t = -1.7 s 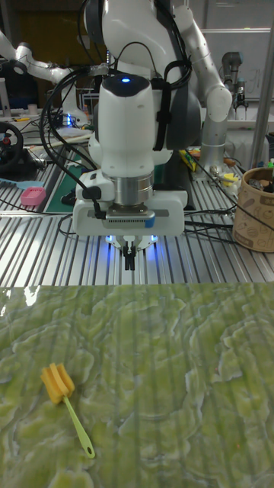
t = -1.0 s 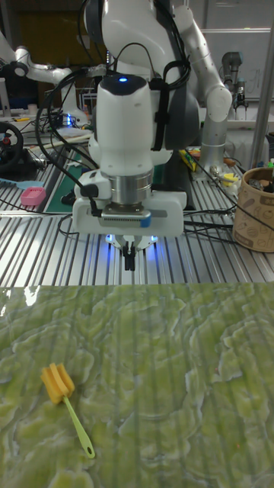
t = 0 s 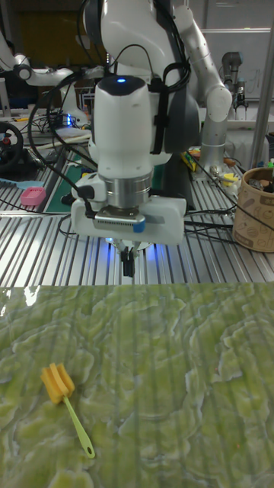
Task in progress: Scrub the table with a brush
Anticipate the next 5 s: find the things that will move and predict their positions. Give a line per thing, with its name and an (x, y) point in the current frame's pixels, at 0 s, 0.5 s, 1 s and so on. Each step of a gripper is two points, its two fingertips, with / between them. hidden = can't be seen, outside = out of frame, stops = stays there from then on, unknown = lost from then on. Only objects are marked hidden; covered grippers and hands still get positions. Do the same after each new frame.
robot gripper: (126, 275)/(131, 276) (120, 287)/(125, 288) (115, 296)/(121, 297) (114, 299)/(119, 300) (112, 301)/(118, 302) (110, 305)/(115, 306) (102, 315)/(108, 316) (94, 330)/(99, 331) (84, 352)/(90, 353) (74, 375)/(80, 375) (68, 392)/(73, 393)

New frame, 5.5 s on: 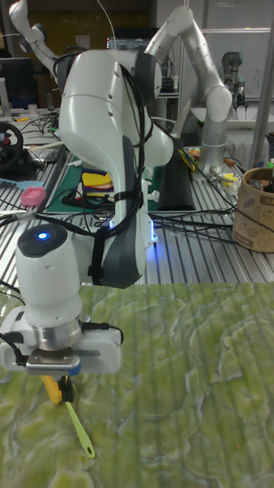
robot gripper: (66, 401)/(71, 402) (66, 402)/(71, 403) (66, 403)/(71, 404) (66, 404)/(71, 405) (66, 407)/(72, 408) (67, 411)/(72, 411) (62, 413)/(77, 414) (55, 415)/(83, 418) (49, 417)/(89, 420) (52, 418)/(87, 421) (55, 419)/(86, 422)

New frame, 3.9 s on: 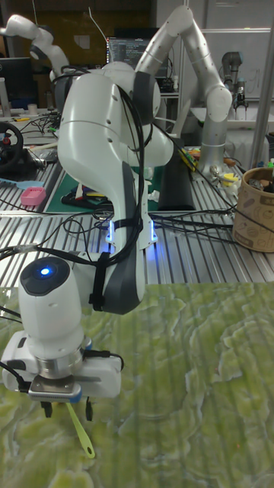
yellow sponge brush with green handle: (68, 407) (69, 407) (70, 408) (71, 409) (72, 410) (73, 410) (74, 411) (75, 412) (78, 408) (81, 402) (83, 399)
robot gripper: (49, 417)/(89, 420) (52, 418)/(88, 421) (55, 419)/(86, 422) (58, 420)/(85, 423) (61, 422)/(84, 424) (64, 423)/(82, 425) (67, 424)/(81, 426) (70, 425)/(79, 426) (72, 421)/(81, 422) (75, 415)/(84, 417) (77, 412)/(86, 414)

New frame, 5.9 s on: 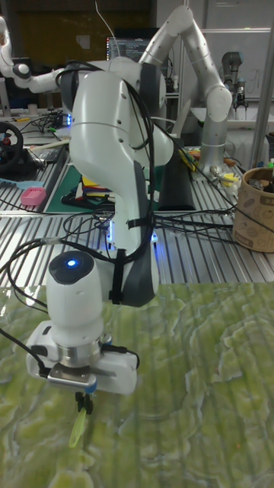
yellow sponge brush with green handle: (87, 398) (100, 396) (112, 393) (122, 396) (125, 404) (122, 409) (119, 413) (112, 413) (105, 413) (77, 411) (59, 410)
robot gripper: (81, 412)/(89, 414) (93, 410)/(101, 412) (105, 407)/(113, 411) (114, 410)/(123, 413) (117, 417)/(126, 421) (115, 423)/(124, 427) (112, 428)/(121, 431) (105, 429)/(114, 431) (98, 429)/(107, 431) (72, 426)/(81, 428) (53, 425)/(62, 427)

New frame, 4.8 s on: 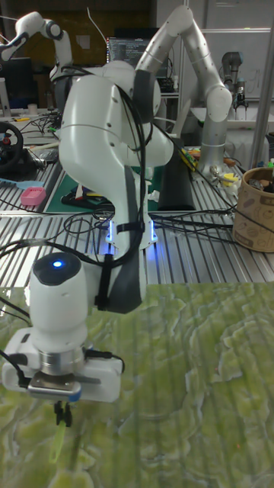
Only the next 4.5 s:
yellow sponge brush with green handle: (65, 410) (50, 411) (63, 413) (80, 411) (97, 408) (113, 404) (126, 399) (137, 392) (130, 393) (116, 399)
robot gripper: (59, 425)/(68, 426) (43, 425)/(52, 427) (55, 427)/(64, 429) (72, 425)/(82, 428) (89, 421)/(98, 425) (106, 417)/(114, 421) (118, 412)/(127, 415) (129, 405)/(137, 408) (123, 407)/(131, 410) (109, 413)/(118, 416)

